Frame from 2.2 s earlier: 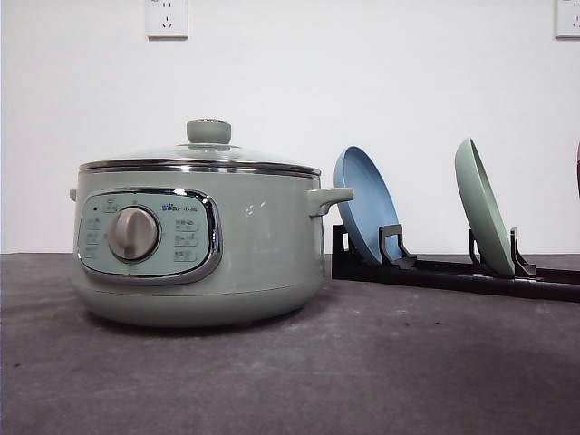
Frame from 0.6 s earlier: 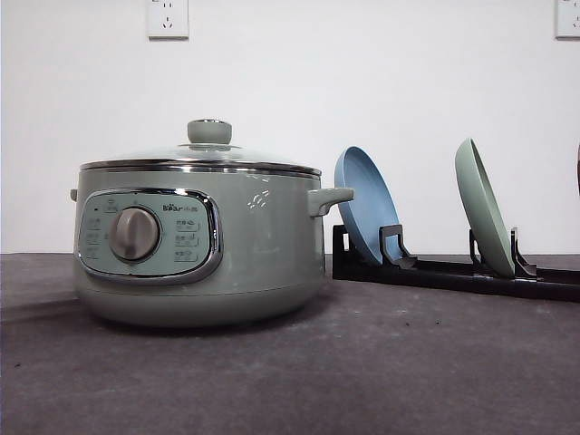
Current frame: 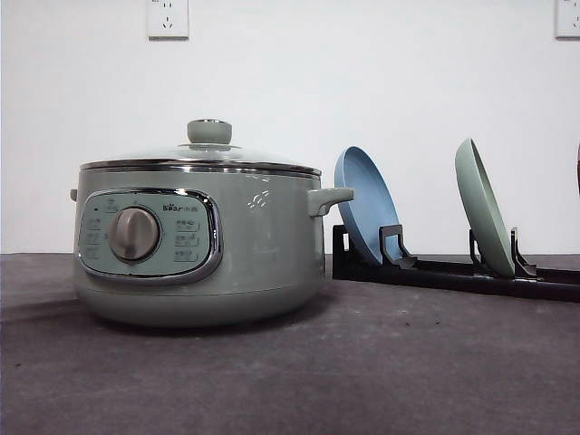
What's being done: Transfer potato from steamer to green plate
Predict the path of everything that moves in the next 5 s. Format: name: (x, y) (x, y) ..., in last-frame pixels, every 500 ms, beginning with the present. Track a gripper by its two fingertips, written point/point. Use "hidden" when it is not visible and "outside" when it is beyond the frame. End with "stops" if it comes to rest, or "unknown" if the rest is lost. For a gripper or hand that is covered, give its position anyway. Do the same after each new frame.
green plate: (485, 208) (485, 208) (485, 208) (485, 208) (485, 208) (483, 206) (480, 177) (483, 64) (516, 80) (535, 134) (505, 277)
robot's right gripper: outside outside (436, 60)/(485, 90) (434, 129)/(473, 150) (442, 141)/(463, 151) (447, 148)/(454, 152) (448, 138)/(448, 138) outside outside (513, 85)/(513, 85) (421, 254)/(421, 254)

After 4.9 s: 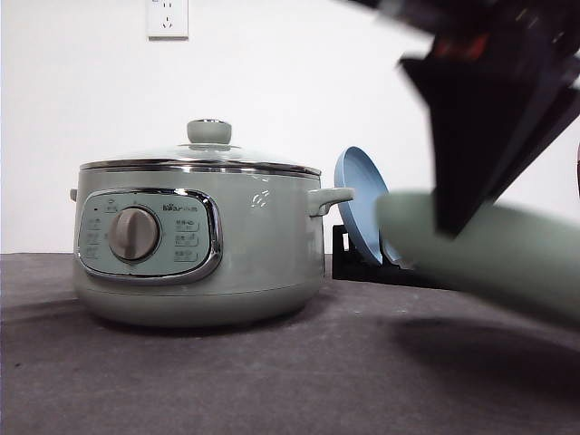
green plate: (507, 258) (497, 352) (493, 362) stops
robot's left gripper: outside outside outside outside outside outside (125, 20)/outside (200, 94)/(252, 75) (218, 145)/(271, 129) (226, 155)/(264, 144) (238, 151)/(243, 149)
robot's right gripper: (442, 222)/(442, 222) (427, 387)/(427, 387) (381, 394)/(436, 353) (399, 100)/(455, 131) outside outside outside outside stops

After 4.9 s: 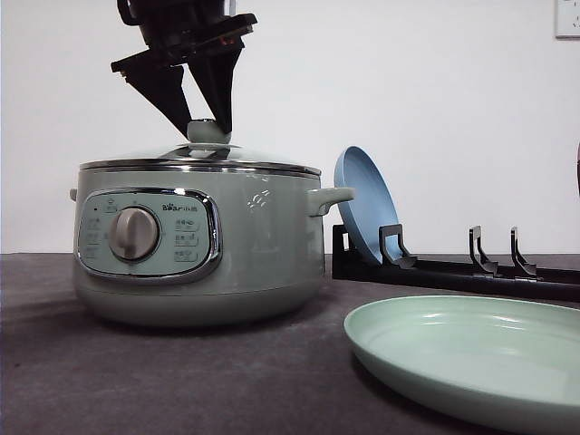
glass steamer lid: (201, 153) (196, 140) (161, 130) (107, 119) (57, 111) (23, 113) (8, 116) stops
robot's left gripper: (234, 152)/(247, 149) (235, 147)/(235, 146) (233, 79)/(234, 79) (191, 88)/(191, 88) (74, 99)/(75, 99) (36, 100)/(37, 100) (34, 101)/(35, 101) (35, 101)/(35, 101) (39, 100)/(40, 100) stops
robot's right gripper: outside outside outside outside outside outside/(465, 13) (243, 56)/(285, 94) (160, 150)/(201, 166) (160, 213)/(200, 221) (171, 245)/(187, 248) (179, 148)/(195, 154)

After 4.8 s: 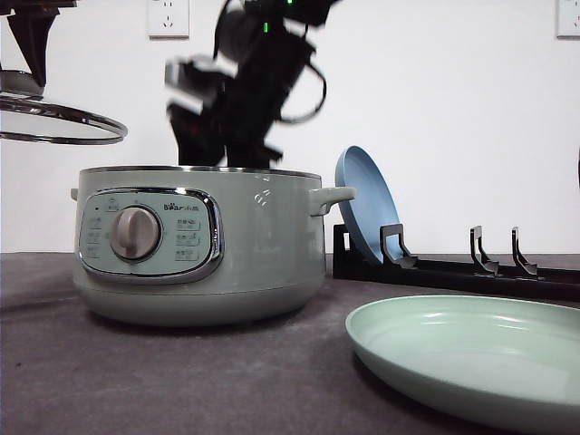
glass steamer lid: (12, 115) (12, 115) (12, 115) (13, 115) (15, 115) (18, 115) (18, 115) (24, 114) (30, 114) (57, 111) (126, 105)
orange-brown potato: hidden (293, 5) (427, 9) (533, 64) (518, 285) (513, 322) (514, 333) stops
robot's left gripper: (40, 100)/(41, 100) (40, 100)/(41, 100) (40, 100)/(41, 100) (40, 100)/(41, 100) (43, 100)/(44, 100) (46, 99)/(47, 99) (46, 99)/(47, 99) (46, 99)/(47, 99) (53, 99)/(54, 99) (77, 99)/(78, 99) (169, 93)/(169, 92)
robot's right gripper: (171, 221)/(187, 224) (257, 20)/(273, 32) outside (508, 65)/(530, 78) (482, 294)/(509, 299) (467, 334)/(495, 337) (457, 340)/(510, 345) (423, 115)/(493, 144) outside outside outside

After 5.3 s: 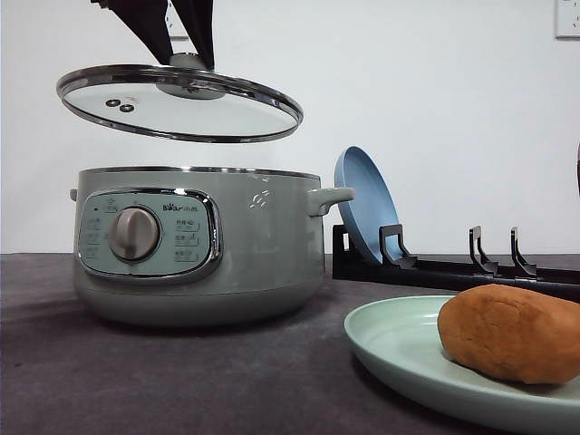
glass steamer lid: (180, 101) (181, 111) (193, 131) (199, 142) (207, 147) (210, 149) (206, 149) (201, 149) (198, 148) (205, 148) (195, 150)
robot's left gripper: (216, 85)/(217, 85) (220, 93)/(221, 93) (237, 118)/(237, 118) (238, 127)/(239, 127) (242, 138)/(243, 138) (243, 142)/(244, 142) (235, 142)/(236, 142) (229, 141)/(230, 141) (235, 139)/(236, 139) (242, 137)/(243, 137) (235, 140)/(235, 140)

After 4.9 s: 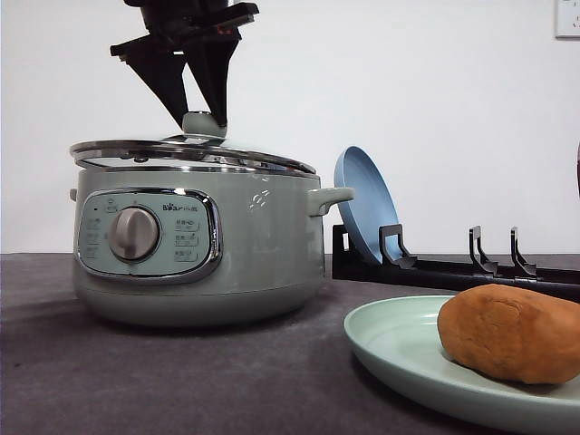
robot's left gripper: (233, 141)/(234, 141) (238, 140)/(239, 140) (247, 149)/(247, 149) (223, 156)/(267, 149) (185, 42)/(238, 22) outside outside outside outside outside outside

